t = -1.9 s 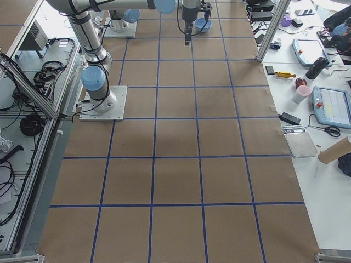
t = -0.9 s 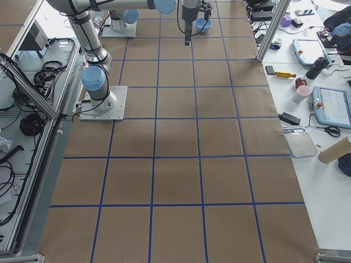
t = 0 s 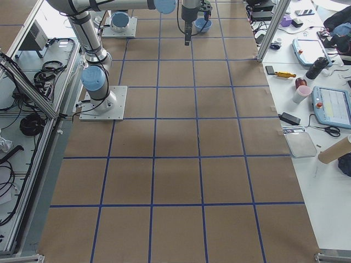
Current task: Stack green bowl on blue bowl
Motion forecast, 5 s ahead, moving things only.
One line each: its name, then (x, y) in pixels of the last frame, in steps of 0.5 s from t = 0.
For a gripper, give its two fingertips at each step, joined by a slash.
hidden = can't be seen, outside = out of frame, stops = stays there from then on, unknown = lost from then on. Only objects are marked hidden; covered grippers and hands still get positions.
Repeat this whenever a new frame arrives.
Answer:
green bowl: (204, 3) (205, 10) (206, 16) (205, 19) (204, 22) stops
right gripper: outside outside (206, 12)/(206, 11) (204, 16)/(204, 14) (203, 18)/(203, 17) (203, 20)/(203, 16) outside outside outside outside outside

